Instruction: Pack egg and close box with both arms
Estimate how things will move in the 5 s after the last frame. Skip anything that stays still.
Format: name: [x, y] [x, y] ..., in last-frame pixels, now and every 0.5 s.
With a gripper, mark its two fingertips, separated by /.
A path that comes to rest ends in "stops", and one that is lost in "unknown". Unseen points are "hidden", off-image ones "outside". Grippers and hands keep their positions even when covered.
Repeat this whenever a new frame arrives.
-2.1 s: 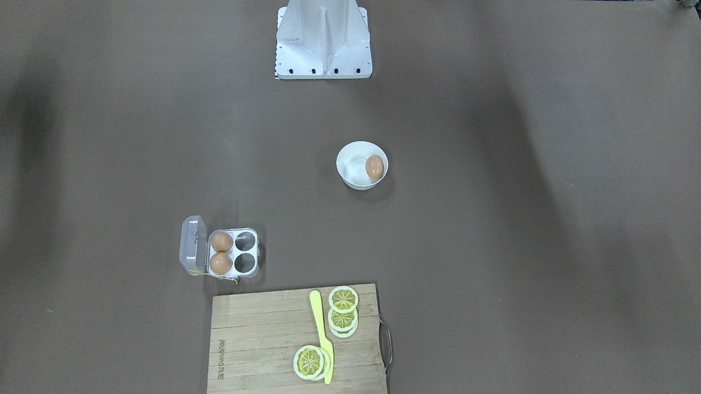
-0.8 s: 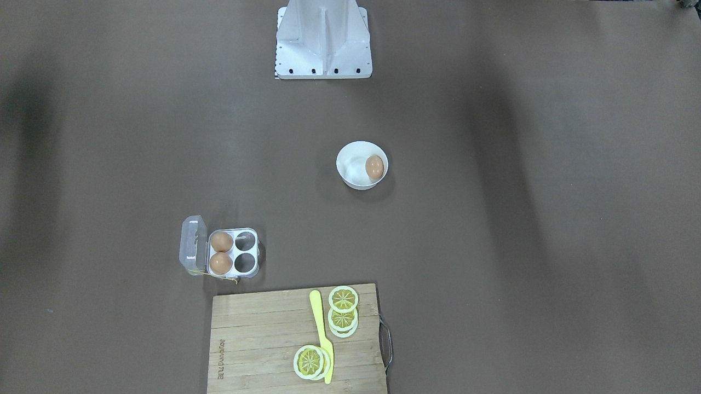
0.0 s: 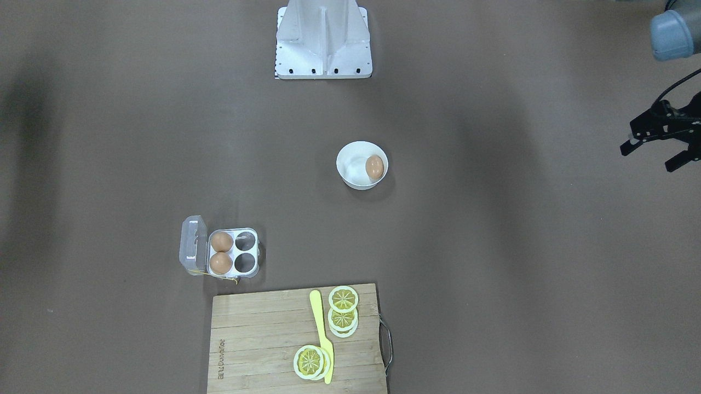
robot's left gripper: [668, 167]/[626, 152] [575, 175]/[534, 160] [503, 178]/[462, 163] [454, 170]/[415, 159] [425, 162]/[387, 156] [402, 160]/[368, 155] [389, 166]/[356, 163] [388, 169]/[356, 168] [385, 167]/[353, 165] stops

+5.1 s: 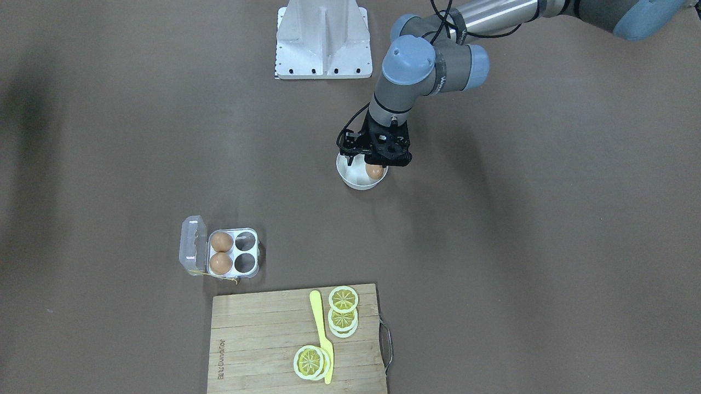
brown egg: [375, 167] [374, 167] [372, 164] [367, 163] [360, 165] [358, 165] [357, 166] [357, 166] [358, 164] [355, 165] [326, 182]
robot's left gripper: [382, 166]/[350, 164] [382, 166]/[351, 163] [382, 165]/[351, 163] [378, 164]/[349, 163] [373, 164]/[350, 163] [371, 167]/[348, 165] [369, 169]/[348, 167] [366, 169]/[348, 168] [368, 171]/[350, 168] [366, 166]/[347, 163] [341, 177]/[321, 173]

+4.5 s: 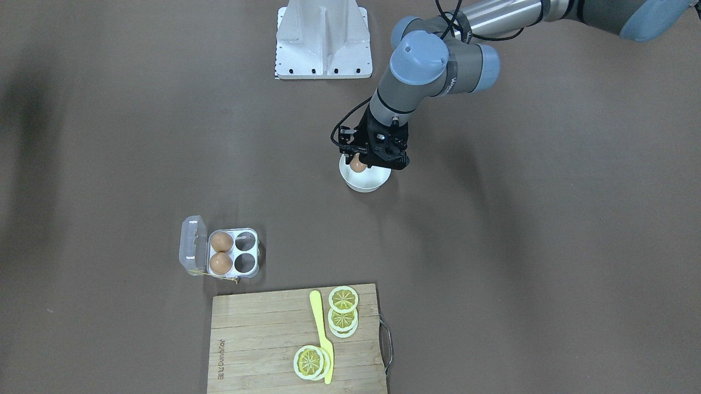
brown egg: [358, 163] [328, 181] [299, 198] [279, 213] [269, 224] [259, 222] [247, 213] [238, 219] [242, 237] stops
robot's left gripper: [367, 166]/[348, 163] [344, 175]/[324, 171] [309, 200]/[287, 196] [288, 218]/[265, 215] [277, 231]/[254, 228] [269, 225]/[248, 221] [257, 212]/[236, 209] [249, 223]/[227, 220] [253, 241]/[230, 240] [259, 251]/[236, 251] [257, 249]/[235, 249]

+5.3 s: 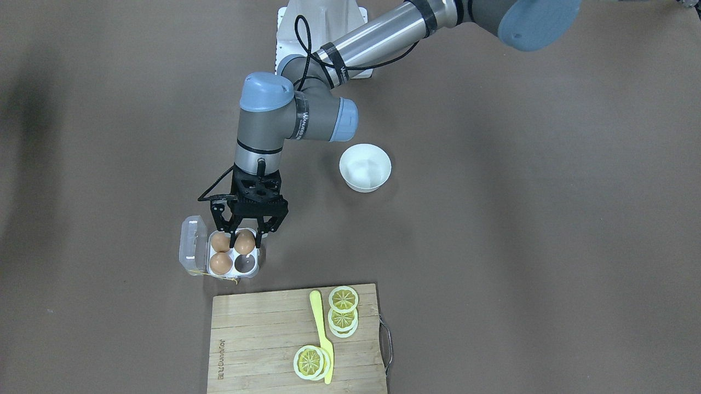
robot's left gripper: [256, 247]/[234, 247] [256, 246]/[233, 246] [264, 243]/[224, 242] [273, 224]/[227, 226] [346, 198]/[300, 196] [443, 172]/[397, 166] [532, 155]/[487, 146] [586, 145]/[542, 134] [603, 134]/[562, 122] [614, 129]/[573, 116] [616, 129]/[574, 116]
robot's right gripper: outside outside outside outside outside outside outside [57, 169]/[24, 188] [98, 199]/[87, 206] [136, 224]/[133, 226] [171, 235]/[170, 236]

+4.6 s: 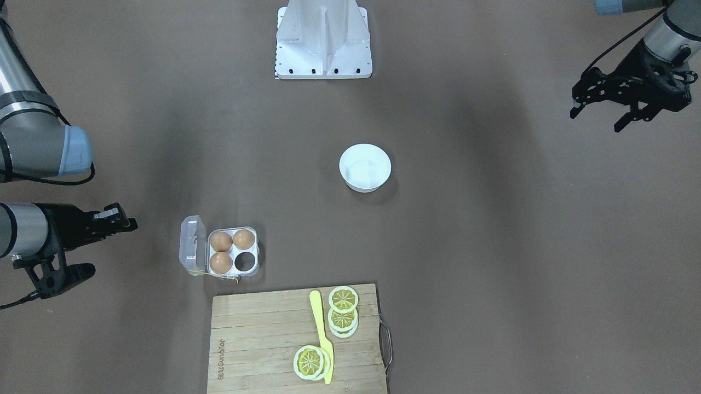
robot's left gripper: [615, 129]/[574, 116] [616, 129]/[575, 116] [616, 129]/[575, 116] [617, 129]/[576, 116] [649, 129]/[606, 115] [673, 125]/[631, 112] [700, 120]/[660, 108] outside outside outside outside
robot's right gripper: [143, 227]/[140, 229] [175, 236]/[174, 236] [191, 242]/[191, 242] [215, 247]/[214, 247] [182, 255]/[175, 259] [110, 258]/[81, 272] [25, 249]/outside outside outside outside outside

